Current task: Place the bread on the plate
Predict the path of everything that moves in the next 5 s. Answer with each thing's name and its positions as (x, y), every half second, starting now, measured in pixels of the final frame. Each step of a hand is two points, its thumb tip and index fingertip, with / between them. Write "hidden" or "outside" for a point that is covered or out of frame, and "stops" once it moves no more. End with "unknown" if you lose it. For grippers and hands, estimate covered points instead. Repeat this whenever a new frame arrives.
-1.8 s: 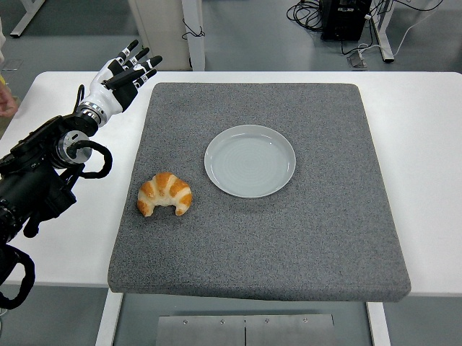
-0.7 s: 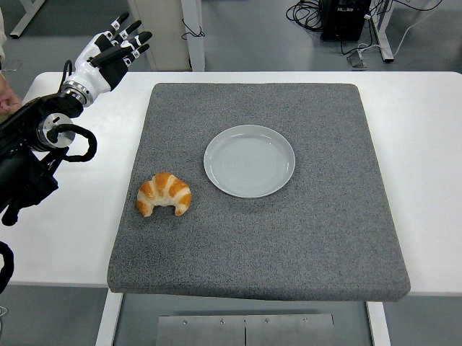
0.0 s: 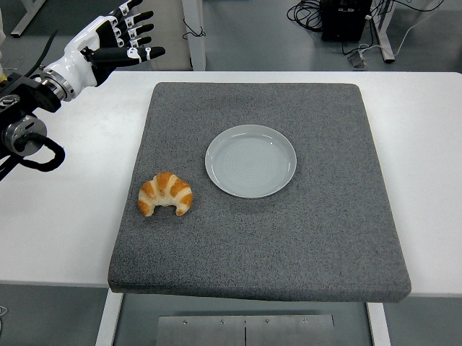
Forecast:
croissant: (165, 193) (165, 193) (165, 193) (165, 193) (165, 193) (165, 193) (165, 193) (165, 193) (165, 193) (160, 175) (141, 117)
white and black robot hand: (165, 51)/(143, 0) (164, 102)/(156, 36) (155, 145)/(163, 75) (153, 185)/(171, 116) (164, 208)/(179, 144) (173, 209)/(183, 147) (175, 209)/(184, 147) (175, 210)/(185, 148) (174, 207)/(184, 166) (167, 188)/(178, 162) (148, 130)/(160, 103)
human hand: outside outside outside (20, 103)/(14, 108) (18, 108)/(12, 113) (13, 107)/(7, 112) (12, 110)/(7, 116) (15, 111)/(9, 117) (19, 110)/(13, 116) (19, 109)/(12, 115) (19, 101)/(14, 107)

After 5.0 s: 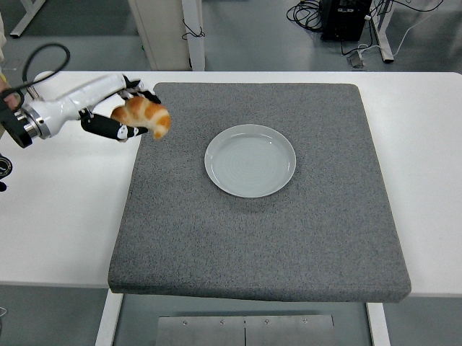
croissant: (141, 117) (126, 50) (163, 35) (224, 42) (264, 80) (265, 125) (258, 154) (255, 162) (250, 158) stops
white and black robot hand: (148, 130)/(160, 103) (134, 67)/(148, 36) (170, 52)/(186, 21) (229, 58)/(248, 29) (267, 95)/(287, 71) (267, 138)/(286, 117) (261, 166)/(278, 147) (258, 174)/(274, 155) (251, 174)/(278, 126) (247, 129)/(272, 64) (243, 55)/(232, 0)
human hand: (19, 101)/(14, 107) (17, 106)/(10, 111) (24, 105)/(17, 110) outside (22, 102)/(16, 109) (22, 105)/(15, 111) (20, 108)/(14, 113) (19, 110)/(13, 116) (10, 113)/(5, 119) (17, 110)/(10, 116) outside

